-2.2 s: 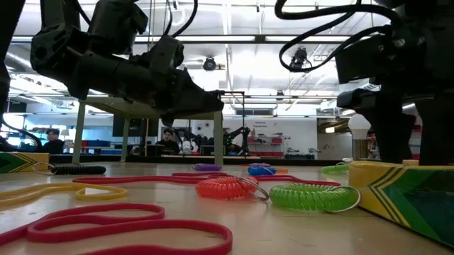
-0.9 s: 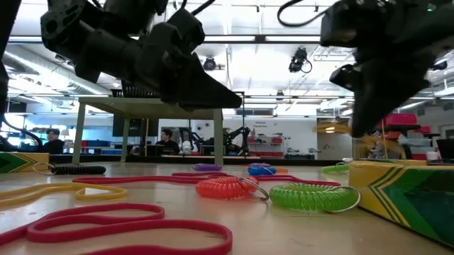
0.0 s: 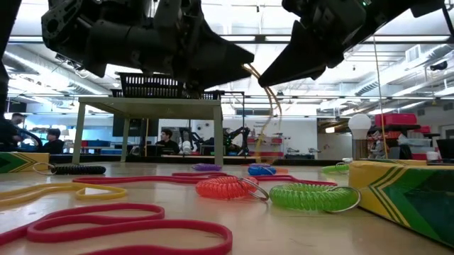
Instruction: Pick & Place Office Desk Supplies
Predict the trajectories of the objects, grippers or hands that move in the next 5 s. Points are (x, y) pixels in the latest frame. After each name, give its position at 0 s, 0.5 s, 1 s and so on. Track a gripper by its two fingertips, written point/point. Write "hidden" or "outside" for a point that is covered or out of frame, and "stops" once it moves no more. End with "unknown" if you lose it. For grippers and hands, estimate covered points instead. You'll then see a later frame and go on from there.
yellow rubber band: (267, 110) (253, 89) hidden hidden hidden hidden hidden hidden hidden hidden hidden
robot's left gripper: (252, 71)/(254, 57) (249, 41)/(249, 41) (198, 20)/(198, 20) (160, 23)/(160, 23) (157, 66)/(157, 66) (146, 77)/(150, 79) (131, 69)/(140, 73) (143, 36)/(145, 33) (130, 27)/(129, 26) (67, 69)/(66, 69) (32, 130)/(22, 128)
robot's right gripper: (262, 83)/(262, 83) (255, 71)/(256, 75) (253, 71)/(257, 77) (255, 74)/(255, 75) (254, 72)/(254, 73) (254, 72)/(254, 73) (252, 72)/(253, 72) (252, 81)/(252, 81) (260, 76)/(260, 77) (264, 73)/(264, 73) (264, 71)/(264, 72)

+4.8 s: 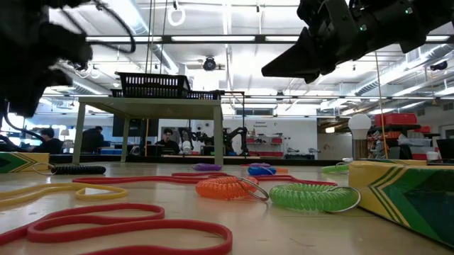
yellow and green crayon box: (16, 162) (16, 162) (36, 164) (39, 165) (37, 165) (30, 166) (25, 166) (27, 162) (54, 143) (120, 131) (139, 115)
black coil keychain: (74, 170) (74, 170) (78, 170) (89, 171) stops
robot's left gripper: (28, 118)/(23, 116) (21, 148)/(9, 151) (35, 139)/(34, 139) (91, 126)/(76, 124) (89, 159)/(68, 158) (62, 156)/(60, 156) (47, 156)/(26, 151) (28, 158)/(27, 158) (65, 117)/(65, 117) (112, 109)/(112, 109) (136, 101)/(136, 101)
robot's right gripper: (264, 72)/(264, 72) (263, 70)/(263, 70) (263, 70)/(263, 70) (263, 69)/(263, 69) (263, 69)/(263, 69) (263, 69)/(263, 69) (263, 69)/(263, 69) (263, 69)/(263, 69) (257, 71)/(258, 76) (202, 92)/(210, 113) (172, 97)/(184, 123)

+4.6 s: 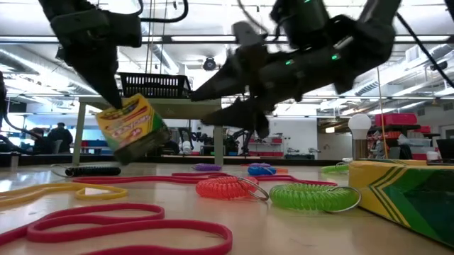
yellow and green crayon box: (133, 129) (141, 112) (149, 94) (157, 77) (154, 44) (153, 32) (156, 17) (155, 15) (147, 56) (147, 69) (146, 74)
robot's left gripper: (120, 107)/(120, 107) (139, 98)/(139, 98) (151, 86)/(151, 85) (150, 40)/(146, 16) (158, 38)/(152, 4) (155, 26)/(153, 13) outside (154, 16)/(159, 12) (146, 53)/(153, 51) (145, 66)/(152, 66) (141, 74)/(148, 74)
robot's right gripper: (191, 99)/(202, 122) (173, 98)/(185, 124) (173, 102)/(178, 116) (167, 73)/(169, 84) (164, 42)/(166, 54) (165, 30)/(166, 44) (163, 44)/(171, 71) (168, 69)/(170, 76) (169, 72)/(169, 75) stops

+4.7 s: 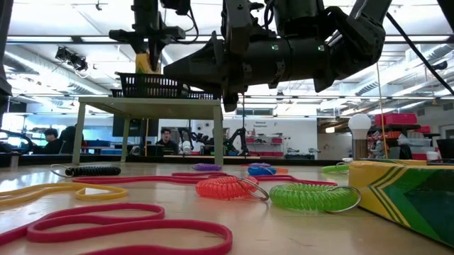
robot's left gripper: (146, 71)/(153, 71) (140, 73)/(147, 73) (140, 73)/(148, 74) (138, 73)/(151, 73) (136, 65)/(154, 65) (173, 18)/(177, 14) (179, 3)/(179, 2) (198, 53)/(198, 52) (201, 52)/(201, 51) (207, 62)/(206, 61) (209, 60)/(209, 59)
robot's right gripper: (167, 71)/(168, 72) (167, 71)/(168, 72) (167, 71)/(168, 72) (167, 71)/(168, 72) (167, 71)/(168, 72) (171, 87)/(172, 87) (208, 82)/(208, 82) (248, 100)/(248, 100) (288, 141)/(289, 142) (284, 158)/(292, 160) (287, 175)/(293, 176)

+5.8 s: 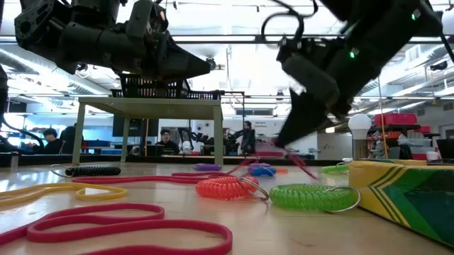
red rubber band: (273, 159) (238, 113) (232, 97) (226, 81) (201, 47) (169, 16) hidden hidden hidden hidden hidden
robot's left gripper: (210, 70)/(211, 68) (213, 77)/(214, 66) (216, 80)/(220, 70) (218, 75)/(218, 74) (204, 38)/(204, 38) (166, 19)/(167, 19) (148, 66)/(148, 66) (142, 84)/(145, 84) (139, 67)/(144, 67) (142, 42)/(143, 41) (159, 19)/(159, 18)
robot's right gripper: (278, 144)/(278, 144) (245, 93)/(245, 93) (230, 65)/(230, 65) (227, 57)/(229, 57) (234, 67)/(242, 69) (241, 75)/(241, 76) (241, 76)/(242, 76) (241, 76)/(241, 76) (241, 77)/(241, 77) (237, 71)/(237, 71) (237, 85)/(237, 85)

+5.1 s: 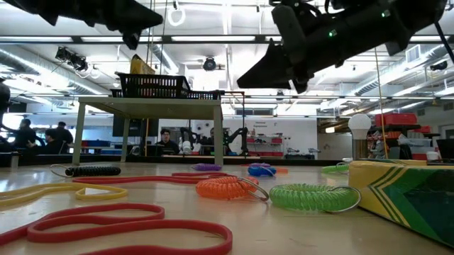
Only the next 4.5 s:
green coil keychain: (338, 168) (338, 168) (337, 168) (337, 168) (321, 155) (281, 120) (242, 85) (213, 73) (205, 85) hidden
robot's left gripper: (164, 20)/(163, 19) (187, 20)/(187, 19) (226, 53)/(226, 52) (235, 65)/(235, 64) (234, 68)/(234, 68) (203, 74)/(203, 73) (206, 72)/(206, 71) (207, 72)/(207, 72) (208, 70)/(208, 70) (211, 65)/(212, 64)
robot's right gripper: (240, 84)/(240, 84) (262, 78)/(264, 81) (324, 134)/(332, 133) (335, 162)/(348, 161) (341, 169)/(344, 169) (297, 113)/(299, 113) (244, 54)/(246, 55) (214, 78)/(215, 78) (207, 85)/(209, 85) (206, 80)/(212, 81)

